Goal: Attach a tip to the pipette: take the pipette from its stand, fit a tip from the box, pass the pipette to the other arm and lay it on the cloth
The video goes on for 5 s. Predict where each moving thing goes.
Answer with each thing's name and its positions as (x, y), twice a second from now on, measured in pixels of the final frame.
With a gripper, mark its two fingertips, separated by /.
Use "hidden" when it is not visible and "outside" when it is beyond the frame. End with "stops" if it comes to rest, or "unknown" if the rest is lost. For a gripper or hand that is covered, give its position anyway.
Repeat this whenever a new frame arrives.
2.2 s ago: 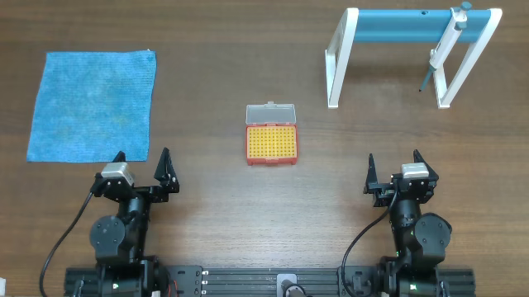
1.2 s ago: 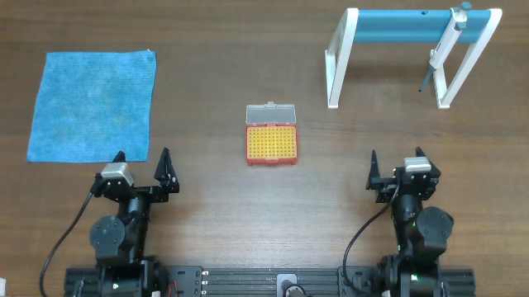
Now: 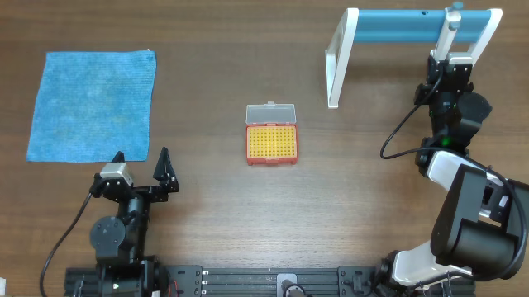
white and blue pipette: (445, 43) (415, 61) (351, 81) (258, 99) (256, 100) (255, 100) (254, 102) (254, 104) (250, 103) (247, 101) (237, 107)
yellow pipette tip: (262, 139) (262, 139) (262, 139) (262, 139) (262, 139) (262, 139) (262, 139) (263, 142) (266, 158) (269, 173) (266, 185)
left gripper: (121, 151)/(164, 147) (121, 151)/(164, 147) (121, 151)/(164, 147) (121, 151)/(164, 147) (121, 151)/(164, 147) (121, 151)/(164, 147) (121, 151)/(164, 147) (128, 148)/(169, 145) (167, 132)/(195, 133) (206, 116)/(220, 122) (233, 107)/(232, 117)
right gripper: (431, 55)/(447, 57) (399, 71)/(417, 71) (337, 92)/(354, 89) (251, 116)/(266, 107) (250, 116)/(264, 108) (249, 117)/(263, 108) (248, 118)/(262, 110) (248, 121)/(262, 113) (247, 124)/(257, 117) (245, 128)/(251, 121) (252, 136)/(255, 131)

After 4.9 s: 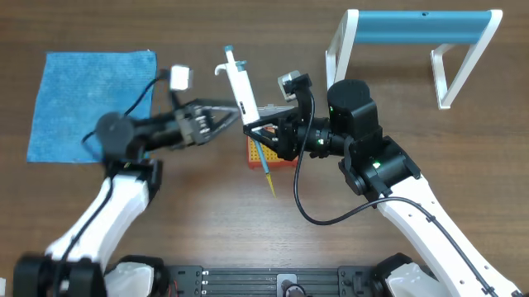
white and blue pipette: (244, 100) (212, 135) (78, 94) (93, 92) stops
yellow pipette tip: (271, 185) (246, 188) hidden hidden hidden hidden hidden hidden hidden (79, 147) (79, 147)
left gripper: (237, 104)/(240, 113) (214, 118)/(202, 132) (70, 85)/(87, 85) (85, 82)/(102, 84) (111, 134)/(124, 139) (137, 186)/(147, 193) (111, 156)/(144, 159) (93, 133)/(144, 133) (107, 141)/(155, 140) (120, 148)/(167, 147) (123, 149)/(169, 148)
right gripper: (244, 130)/(247, 125) (285, 160)/(287, 156) (292, 135)/(293, 131) (289, 127)/(292, 124) (335, 170)/(357, 163) (380, 212)/(422, 201) (370, 206)/(414, 197) (364, 196)/(408, 190) (372, 174)/(413, 172) (381, 153)/(419, 155) (381, 149)/(419, 151)

